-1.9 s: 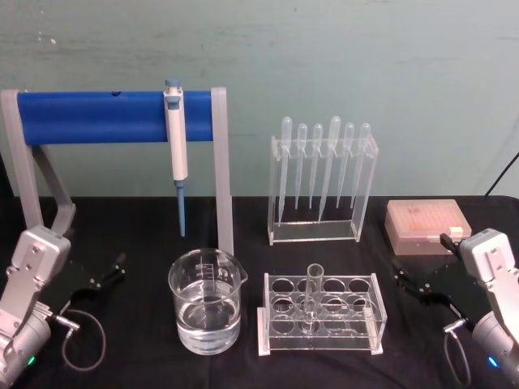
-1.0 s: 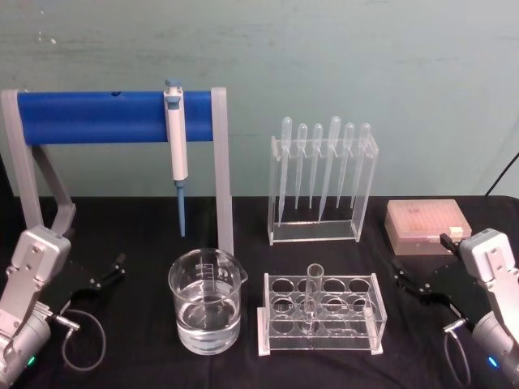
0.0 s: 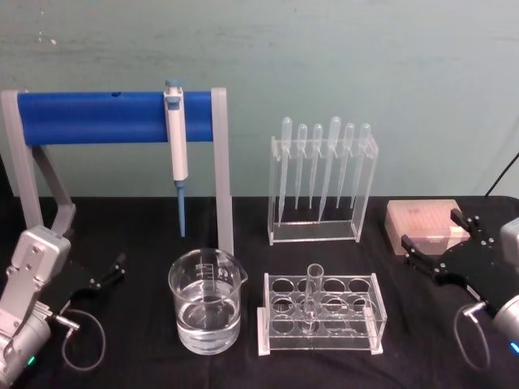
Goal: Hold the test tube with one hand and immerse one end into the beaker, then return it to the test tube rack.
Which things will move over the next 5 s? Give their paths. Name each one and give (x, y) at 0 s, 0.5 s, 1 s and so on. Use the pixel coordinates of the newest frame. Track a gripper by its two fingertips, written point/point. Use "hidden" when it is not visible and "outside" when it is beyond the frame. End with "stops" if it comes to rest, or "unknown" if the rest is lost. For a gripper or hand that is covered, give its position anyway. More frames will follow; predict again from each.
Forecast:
glass test tube: (312, 299) (312, 299) (312, 299) (312, 299) (312, 299) (312, 299) (312, 297) (318, 280) (321, 264) (319, 247) (304, 236)
robot's right gripper: (406, 241)/(452, 216) (378, 298)/(409, 254) (329, 326)/(350, 270) (297, 312)/(318, 258) (295, 311)/(315, 259) (299, 298)/(310, 268) (304, 289)/(309, 277) (313, 270)/(318, 258) (317, 250)/(323, 239) (319, 227)/(325, 217) (308, 203)/(314, 192)

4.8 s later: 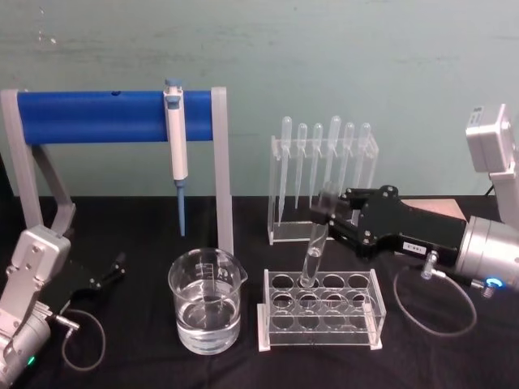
glass test tube: (318, 237) (282, 236) (247, 235) (218, 239) (216, 254) (214, 264) (212, 270) (211, 273) stops
robot's right gripper: (316, 214)/(322, 203) (278, 182)/(284, 170) (224, 185)/(230, 172) (211, 218)/(216, 206) (209, 237)/(214, 226) (207, 246)/(212, 235) (204, 254)/(209, 244) (202, 259)/(207, 248) stops

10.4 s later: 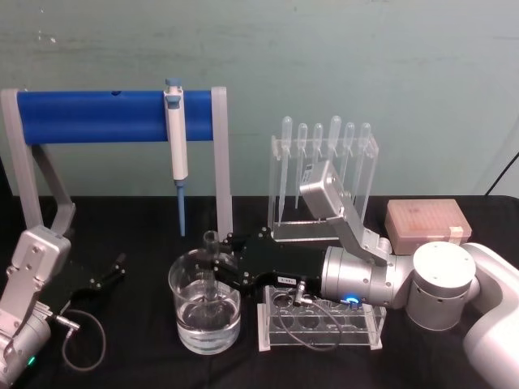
glass test tube: (211, 274) (211, 274) (211, 274) (211, 274) (211, 274) (211, 274) (211, 274) (211, 274) (208, 269) (206, 247) (219, 214)
robot's right gripper: (202, 260)/(207, 249) (202, 260)/(207, 249) (202, 260)/(207, 249) (202, 260)/(207, 249) (202, 260)/(207, 249) (202, 260)/(207, 249) (202, 260)/(207, 249) (202, 260)/(207, 249) (200, 256)/(204, 245) (197, 230)/(202, 218) (208, 192)/(213, 180)

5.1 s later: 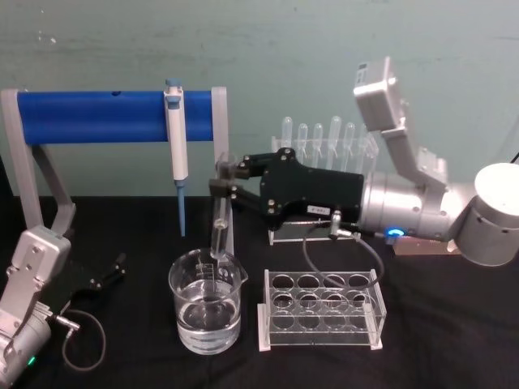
glass test tube: (222, 207) (266, 220) (292, 236) (318, 252) (319, 263) (319, 271) (316, 278) (315, 284) (315, 287) (315, 295) (315, 295)
robot's right gripper: (213, 186)/(218, 174) (259, 200)/(264, 187) (305, 218)/(311, 206) (312, 235)/(318, 223) (314, 246)/(320, 234) (313, 255)/(319, 244) (310, 266)/(315, 255) (309, 268)/(314, 258) (306, 270)/(315, 254) (300, 281)/(320, 244) (292, 280)/(316, 231)

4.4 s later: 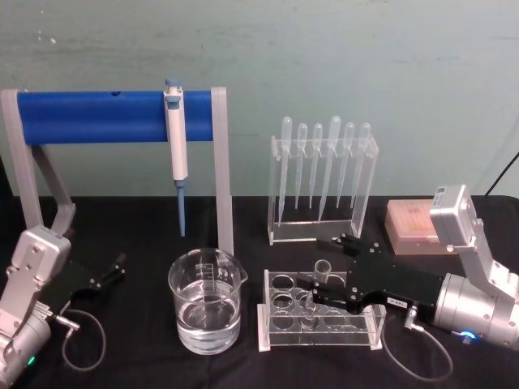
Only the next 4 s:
robot's right gripper: (301, 279)/(319, 245) (294, 283)/(318, 235) (306, 240)/(338, 191) (389, 211)/(439, 192) (399, 235)/(450, 225) (393, 237)/(443, 226) stops

